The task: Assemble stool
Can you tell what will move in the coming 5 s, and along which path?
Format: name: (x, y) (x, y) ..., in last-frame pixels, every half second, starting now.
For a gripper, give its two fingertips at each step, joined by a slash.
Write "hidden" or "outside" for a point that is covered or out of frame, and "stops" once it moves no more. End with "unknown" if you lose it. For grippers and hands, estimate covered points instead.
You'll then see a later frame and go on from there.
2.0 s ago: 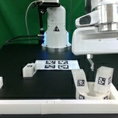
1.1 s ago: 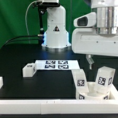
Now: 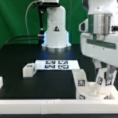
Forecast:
white stool leg: (81, 82) (83, 85) (83, 85) (83, 85) (83, 85) (83, 85) (83, 85) (83, 85) (85, 84) (83, 83) (82, 84)
white stool leg: (105, 81) (107, 83) (107, 83) (108, 83) (108, 83) (107, 83) (107, 83) (107, 83) (109, 84) (107, 85) (104, 84)
gripper: (101, 74)/(108, 78) (105, 75)/(105, 79) (106, 75)/(105, 79) (104, 64)/outside (101, 66)/outside (99, 66)/outside (108, 66)/outside (102, 75)/outside (101, 80)/outside (101, 79)/(113, 80) (101, 78)/(112, 81)

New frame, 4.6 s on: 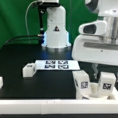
white stool leg: (82, 83) (82, 84) (81, 83) (80, 82) (79, 82) stops
white stool leg: (106, 85) (103, 84) (102, 84) (101, 84) stops
gripper: (101, 78)/(113, 80) (102, 78)/(112, 81) (106, 79)/(107, 82) (109, 80)/(105, 82) (111, 80)/(104, 84) (111, 69)/(117, 73) (104, 69)/outside (95, 69)/outside (92, 73)/(115, 72) (87, 77)/(109, 75) (89, 82)/(110, 82)

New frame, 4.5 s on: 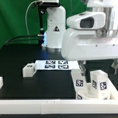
white stool leg: (99, 84) (100, 84) (100, 84) (105, 85) (107, 86) stops
gripper: (87, 77)/(109, 75) (89, 82)/(110, 82) (95, 81)/(107, 83) (100, 80)/(109, 84) (103, 80)/(107, 85) (106, 80)/(104, 84) (105, 70)/outside (103, 71)/outside (103, 70)/outside (105, 71)/outside (102, 73)/(117, 69)

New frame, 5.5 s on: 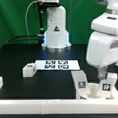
round white stool seat: (93, 94) (93, 94) (92, 93) (92, 91) (92, 91) (92, 92) (93, 93) (94, 94) stops
white stool leg: (81, 83) (81, 83) (80, 81) (80, 76) (83, 75) (88, 75) (92, 76) (96, 77) stops
white stool leg: (107, 86) (107, 85) (105, 84) (102, 83) (96, 84) (89, 84) (85, 84) (81, 83) stops
gripper: (103, 77)/(115, 72) (107, 84)/(115, 77) (108, 82)/(114, 79) (96, 83)/(107, 82) (91, 82)/(104, 84) (84, 80)/(96, 85) (75, 80)/(79, 86) (75, 78)/(75, 83) (75, 69)/(77, 76) (70, 59)/(73, 64) (67, 60)/(71, 64)

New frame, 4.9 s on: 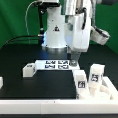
gripper: (70, 60)/(73, 65) (56, 59)/(63, 62) (46, 61)/(60, 64) (31, 63)/(49, 67) (24, 65)/(43, 66) (23, 66)/(42, 66) (22, 63)/(40, 63) (19, 62)/(36, 63) (19, 65)/(34, 67) (23, 65)/(37, 68) (26, 66)/(33, 68)

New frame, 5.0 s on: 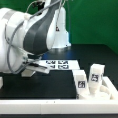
white stool leg: (29, 70) (27, 59) (48, 41) (60, 38) (84, 35) (92, 46) (97, 60) (99, 70) (100, 78) (102, 80) (101, 82)
gripper: (26, 66)/(33, 68) (23, 57)/(31, 57) (44, 40)/(54, 40) (59, 36)/(69, 36) (80, 34)/(92, 32) (88, 49)/(100, 48) (91, 52)/(102, 50) (96, 69)/(107, 69) (96, 75)/(108, 75) (98, 77)/(110, 77) (98, 80)/(109, 80)

